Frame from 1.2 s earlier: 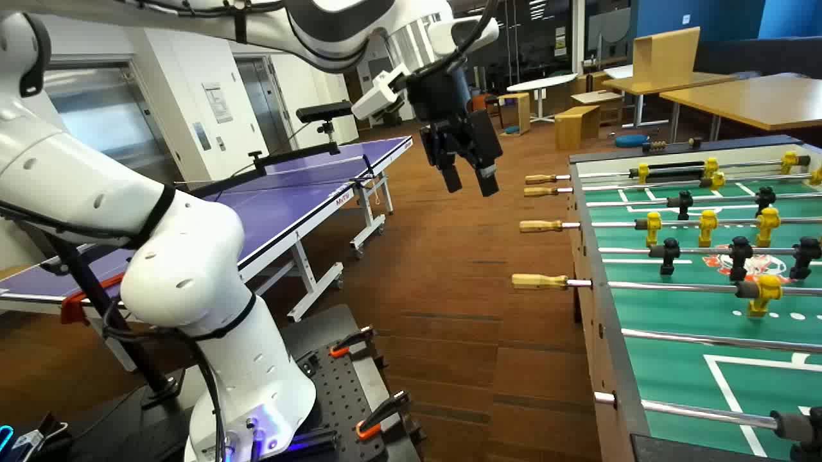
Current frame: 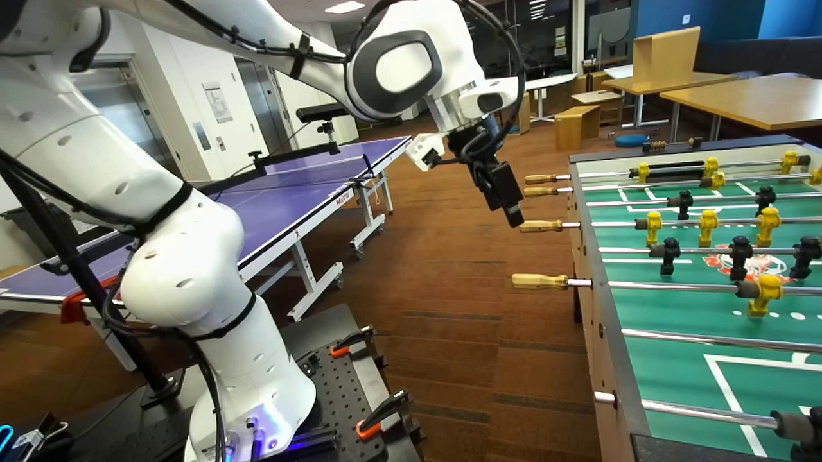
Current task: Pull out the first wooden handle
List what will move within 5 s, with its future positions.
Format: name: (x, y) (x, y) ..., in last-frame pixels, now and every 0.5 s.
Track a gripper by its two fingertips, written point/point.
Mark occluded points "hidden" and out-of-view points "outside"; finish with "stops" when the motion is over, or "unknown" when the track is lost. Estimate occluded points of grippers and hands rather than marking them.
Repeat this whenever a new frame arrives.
wooden foosball handle: (539, 281) (539, 281) (539, 281) (539, 281) (539, 281) (539, 281) (539, 281) (539, 281) (539, 281) (532, 281) (518, 280)
gripper: (519, 223)/(498, 208) (520, 265)/(507, 241) (519, 271)/(507, 247) (518, 276)/(517, 248) (532, 289)/(534, 261) (543, 296)/(545, 268) (546, 300)/(547, 272) (541, 297)/(542, 274) (541, 293)/(541, 281) (537, 292)/(537, 280) (521, 291)/(521, 280)

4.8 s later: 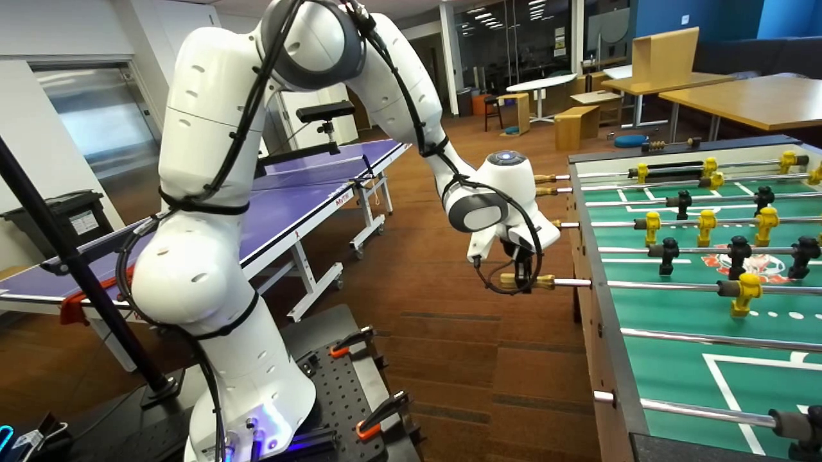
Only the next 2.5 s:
wooden foosball handle: (527, 281) (504, 280) (477, 278) (464, 278) stops
gripper: (529, 292)/(529, 280) (506, 290)/(506, 279) (478, 289)/(479, 278) (465, 289)/(465, 279) (451, 291)/(451, 273) (456, 273)/(455, 252)

